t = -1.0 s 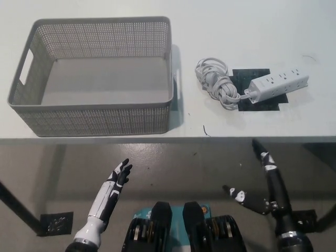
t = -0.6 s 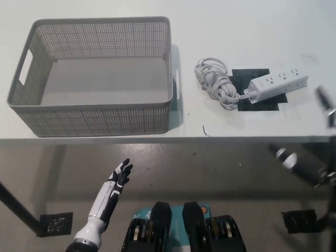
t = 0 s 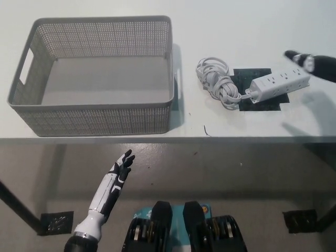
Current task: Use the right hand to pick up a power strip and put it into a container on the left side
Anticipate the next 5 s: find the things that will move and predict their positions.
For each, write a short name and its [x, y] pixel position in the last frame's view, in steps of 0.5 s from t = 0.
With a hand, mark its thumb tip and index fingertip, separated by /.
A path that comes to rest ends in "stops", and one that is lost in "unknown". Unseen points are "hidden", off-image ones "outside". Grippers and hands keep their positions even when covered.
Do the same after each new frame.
white power strip with bundled cord: [254, 86] [254, 86] [254, 86] [254, 86] [250, 85] [254, 97] [253, 91] [245, 30] [229, 9] [159, 3] [86, 22]
right robot hand: [285, 53]/[328, 0] [249, 87]/[247, 14] [236, 106]/[233, 47] [242, 109]/[230, 57] [236, 107]/[226, 59] [236, 103]/[230, 77] [232, 94]/[225, 64] [233, 14]/[227, 0] [236, 2]/[230, 0] [170, 0]/[160, 0] [89, 0]/[75, 0]

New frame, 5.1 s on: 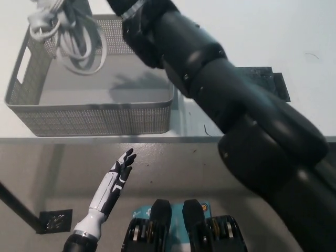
white power strip with bundled cord: [71, 27] [95, 47] [113, 65] [119, 66] [100, 79] stops
left robot hand: [126, 153]/[132, 149] [128, 152]/[135, 148] [129, 152]/[135, 148] [130, 152]/[137, 148] [130, 152]/[138, 148] [131, 153]/[138, 149] [132, 153]/[139, 150] [132, 154]/[139, 150] [132, 157]/[139, 153] stops
right robot hand: [74, 0]/[59, 0] [81, 12]/[68, 0] [112, 38]/[94, 8] [120, 38]/[104, 8] [143, 71]/[123, 29] [150, 82]/[137, 43] [159, 56]/[151, 7] [202, 68]/[202, 11] [226, 99]/[231, 35] [231, 128]/[246, 53] [226, 166]/[256, 87]

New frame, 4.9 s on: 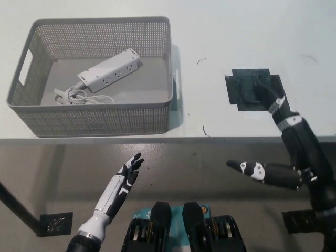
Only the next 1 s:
right robot hand: [227, 163]/[256, 80] [224, 175]/[258, 113] [223, 193]/[254, 141]

